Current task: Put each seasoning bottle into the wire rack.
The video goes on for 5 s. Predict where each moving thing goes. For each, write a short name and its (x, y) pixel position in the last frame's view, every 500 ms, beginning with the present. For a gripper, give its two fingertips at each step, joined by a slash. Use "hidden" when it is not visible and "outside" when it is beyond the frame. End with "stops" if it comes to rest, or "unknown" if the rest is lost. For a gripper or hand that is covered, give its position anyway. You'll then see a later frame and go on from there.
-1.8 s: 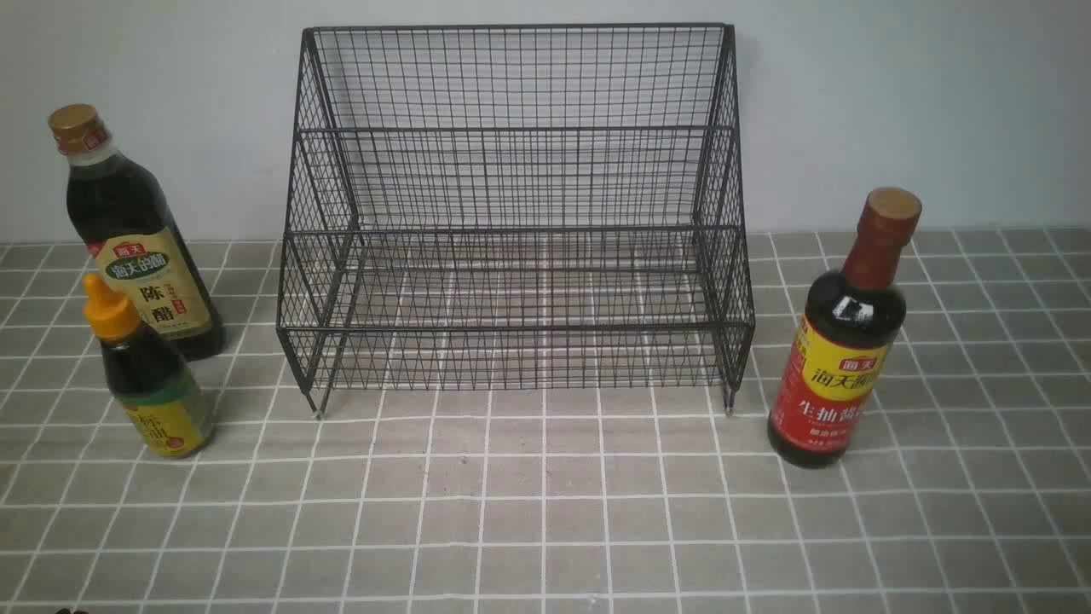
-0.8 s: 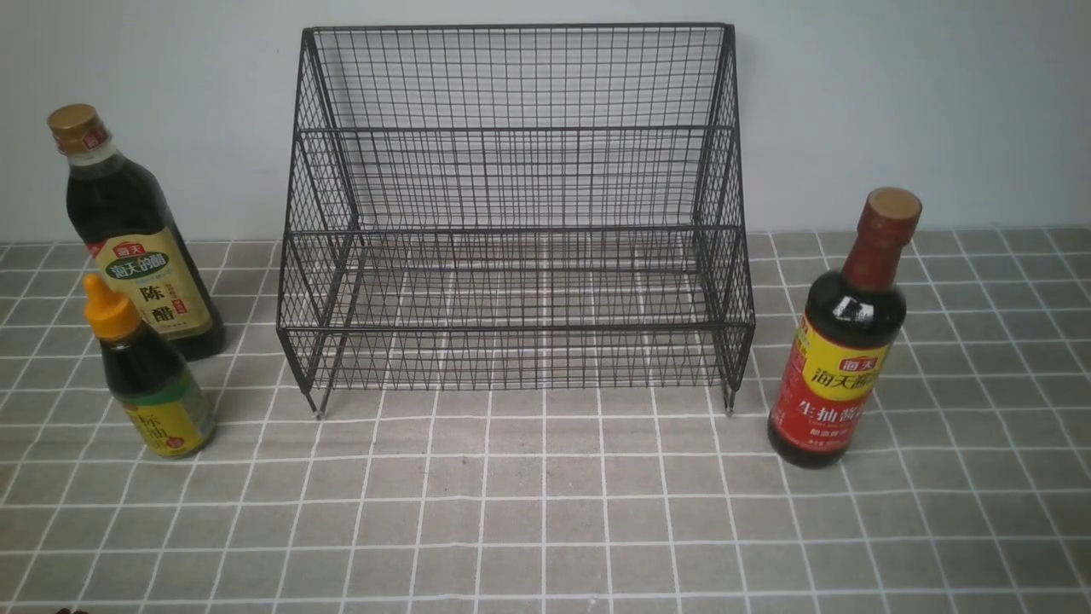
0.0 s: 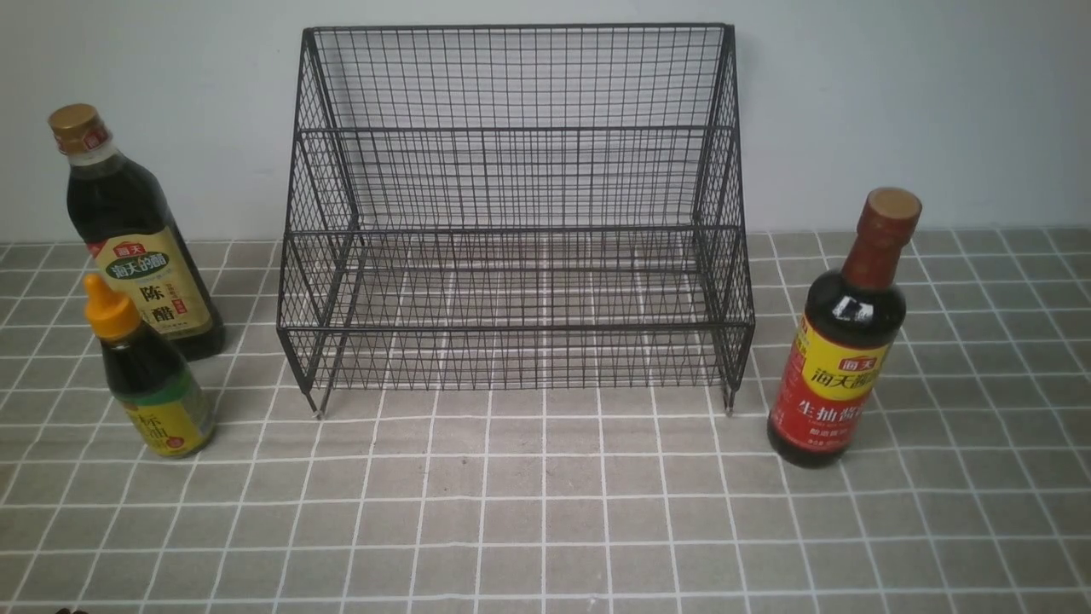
soy sauce bottle with red and yellow label: (842, 336) (842, 336) (843, 336) (856, 330) (806, 171) (700, 160) (671, 209) (666, 241) stops
robot's right gripper: outside (1014, 173)/(1036, 171) (830, 187)/(915, 171) (836, 230)/(874, 222) outside outside (641, 122)/(677, 114) (657, 99)/(731, 87) (1036, 104)/outside outside outside

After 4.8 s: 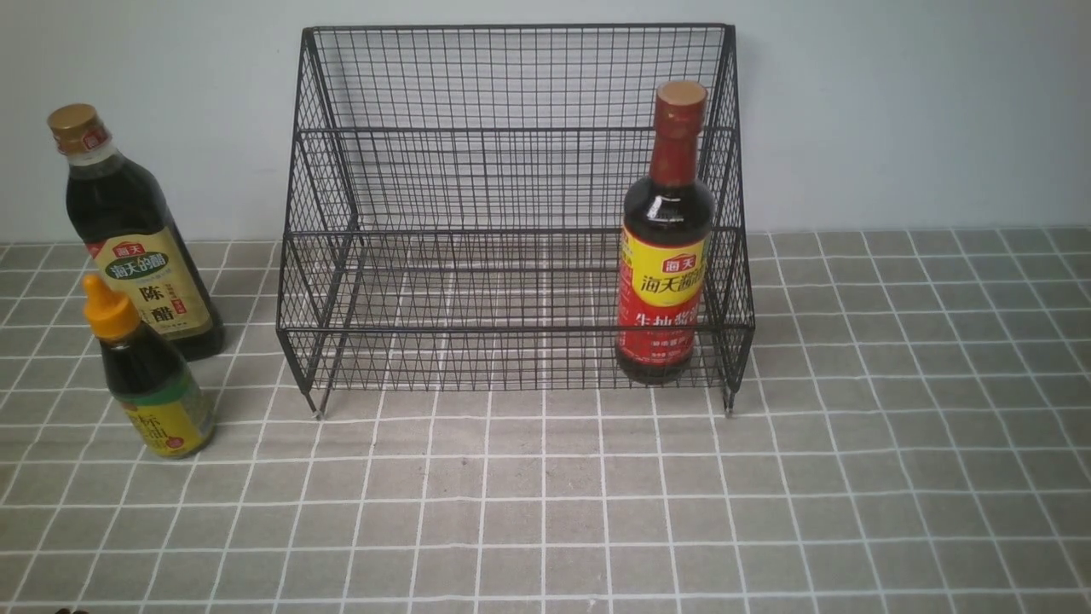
small sauce bottle with orange cap: (148, 372) (148, 372) (148, 372) (148, 372) (148, 372) (148, 372) (148, 372) (148, 372) (148, 372) (145, 302) (294, 224)
robot's left gripper: outside outside outside outside (59, 581)/(59, 581) outside outside (6, 251)/(100, 223) (84, 300)/(136, 285) (96, 205)/(139, 199) (257, 59)/(299, 62)

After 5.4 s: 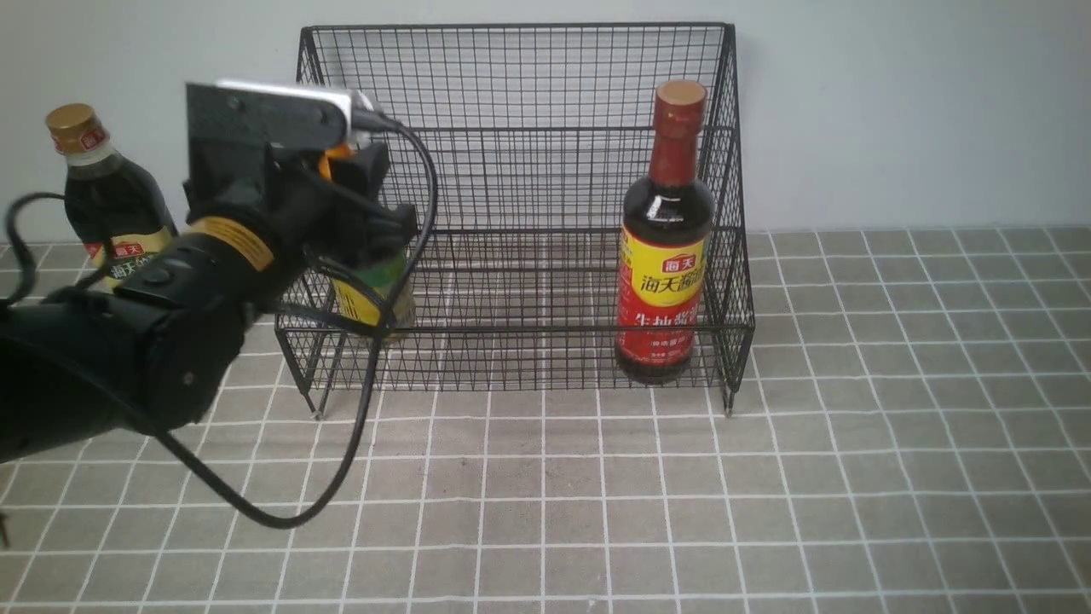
small sauce bottle with orange cap: (365, 247) (373, 288) stops
vinegar bottle with beige label: (136, 241) (136, 241) (136, 241) (136, 241) (136, 234) (135, 203) (189, 156) (281, 98) (341, 131) (372, 173) (389, 184)
robot's left gripper: (351, 156)/(386, 161) (361, 208)/(404, 214) (231, 110)/(304, 110) outside/(53, 45) (55, 114)/(127, 101) (86, 128)/(130, 120) outside outside outside (344, 51)/(398, 51) outside

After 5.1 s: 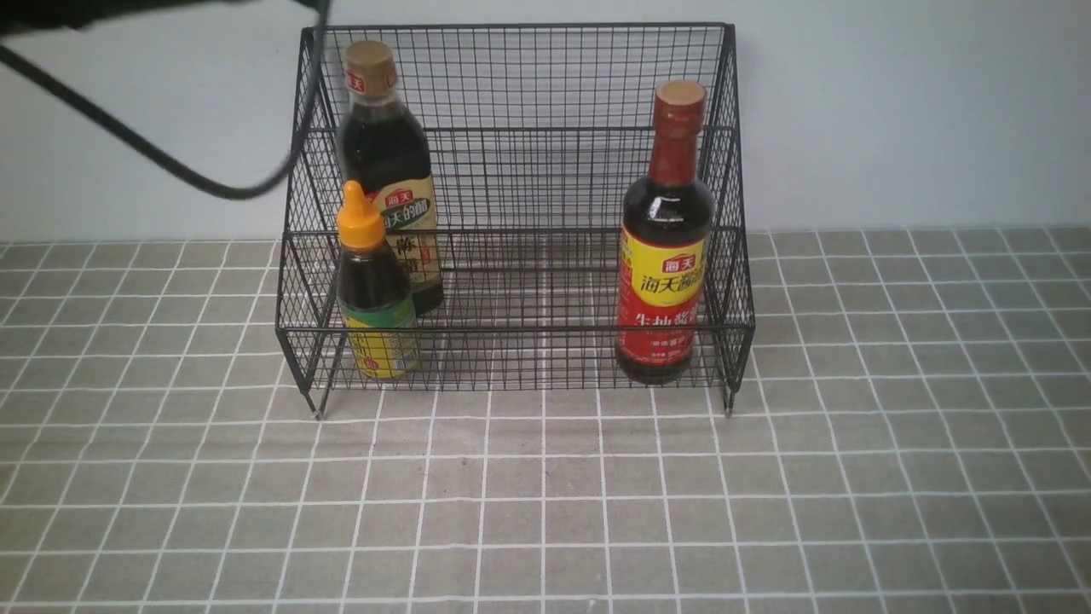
robot's left gripper: outside (240, 68)/(240, 68) (374, 173)/(374, 173) (393, 185)/(393, 185) (396, 153)/(396, 153) (392, 173)/(392, 173) (374, 185)/(374, 185) (364, 175)/(364, 175) (361, 168)/(361, 168) (276, 78)/(276, 78) (34, 199)/(34, 199)

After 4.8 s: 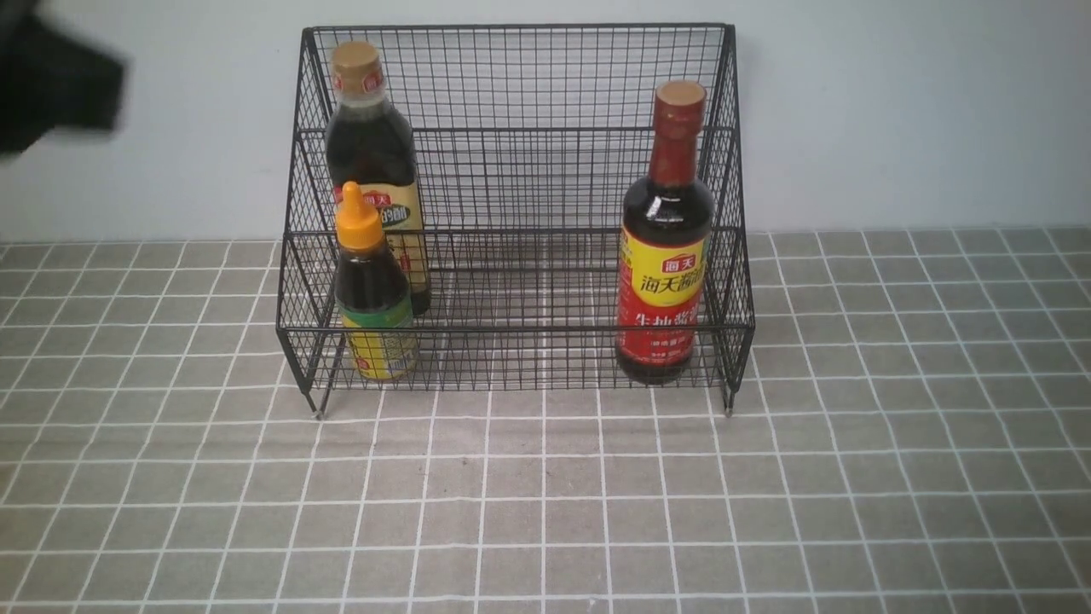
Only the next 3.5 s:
robot's left gripper: (114, 91)/(114, 91) outside outside outside stops

